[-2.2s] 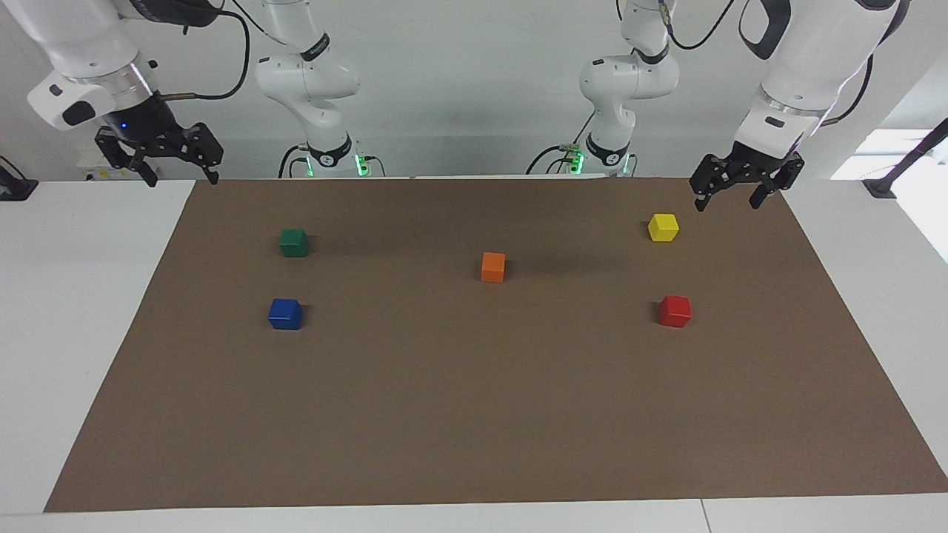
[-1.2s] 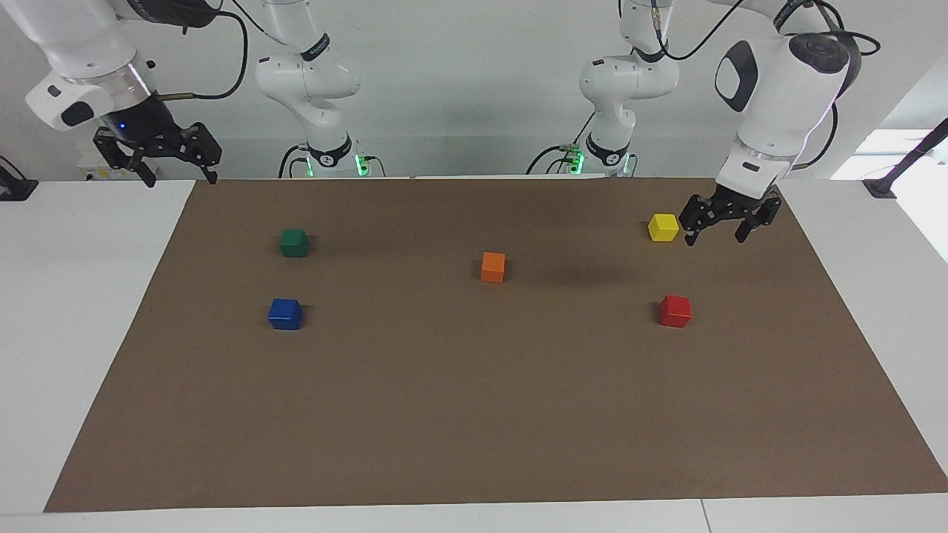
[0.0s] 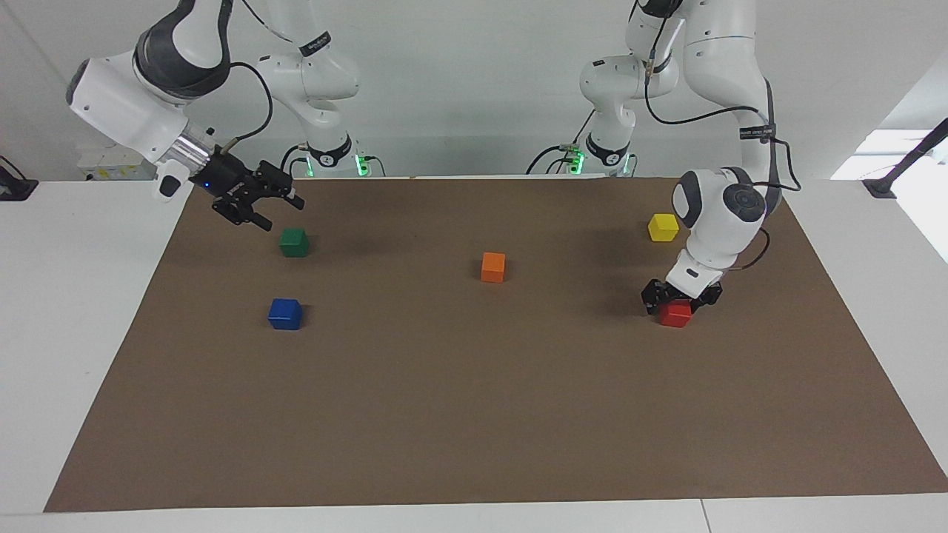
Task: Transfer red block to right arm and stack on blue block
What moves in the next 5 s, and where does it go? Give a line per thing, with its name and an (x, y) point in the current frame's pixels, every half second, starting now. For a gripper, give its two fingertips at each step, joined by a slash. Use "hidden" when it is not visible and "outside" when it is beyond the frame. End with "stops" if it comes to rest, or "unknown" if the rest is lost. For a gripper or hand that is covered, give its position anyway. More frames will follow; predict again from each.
red block: (675, 311) (670, 302) (599, 234) (508, 176) (454, 157) (434, 166) (434, 169) (434, 169) (434, 169) (429, 168) (411, 165)
robot's left gripper: (652, 310)/(690, 310) (657, 303)/(677, 300) (591, 227)/(606, 221) (492, 181)/(500, 165) (443, 163)/(444, 143) (428, 176)/(427, 157) (429, 177)/(428, 159) (433, 179)/(431, 160) (442, 177)/(440, 147) (520, 187)/(514, 153) (610, 217)/(611, 188)
robot's right gripper: (272, 227)/(302, 207) (314, 228)/(323, 196) (357, 207)/(341, 170) (410, 190)/(376, 160) (432, 177)/(393, 158) (444, 170)/(406, 155) (451, 171)/(425, 158) (453, 170)/(431, 158) (453, 170)/(431, 158) (448, 170)/(426, 157) (427, 162)/(406, 147)

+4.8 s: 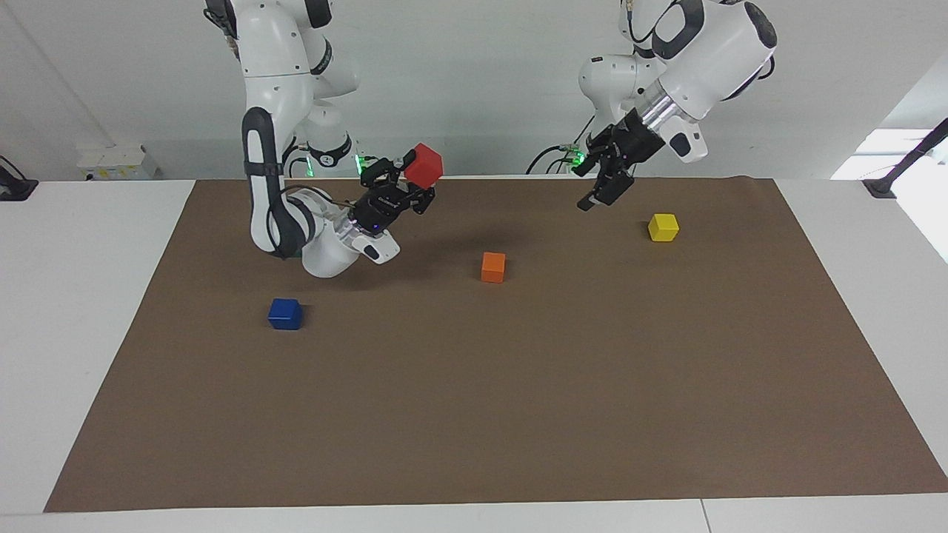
red block: (422, 166) (395, 163) (352, 149) (300, 174) (261, 214) (257, 260) (263, 296) (274, 308) stops
robot's left gripper: (581, 206)/(577, 174) (658, 228)/(674, 206) (708, 218)/(748, 203) (711, 210)/(759, 199) (704, 193)/(753, 186) (697, 194)/(745, 188) (689, 201)/(737, 196) stops
robot's right gripper: (440, 167)/(418, 154) (411, 169)/(394, 152) (365, 156)/(359, 134) (304, 180)/(317, 161) (249, 213)/(275, 205) (244, 259)/(272, 257) (254, 300)/(280, 302) (264, 308)/(289, 310) (271, 309)/(295, 311) (268, 309)/(292, 311) (262, 304)/(302, 309)

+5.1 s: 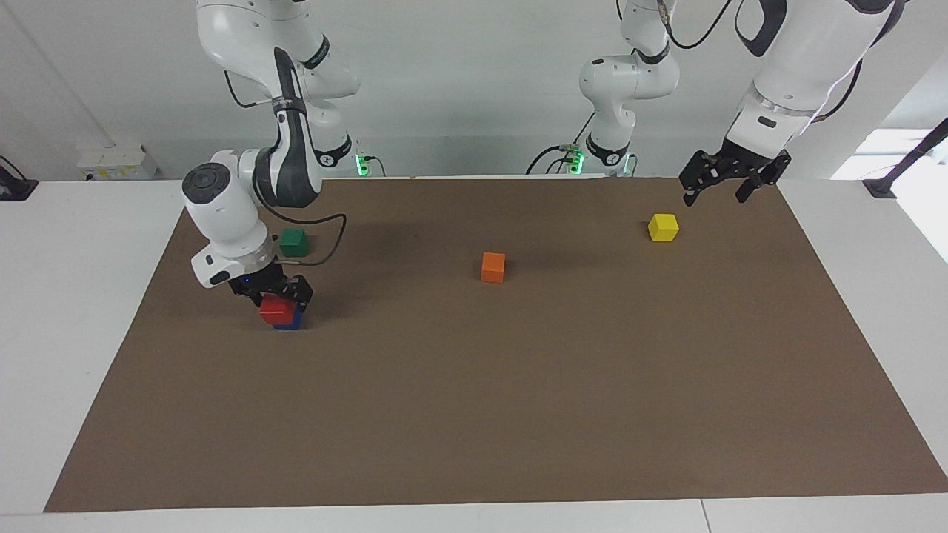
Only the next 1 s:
robot's right gripper: (261, 304)/(301, 309) (222, 279)/(270, 278) (203, 206)/(255, 204)

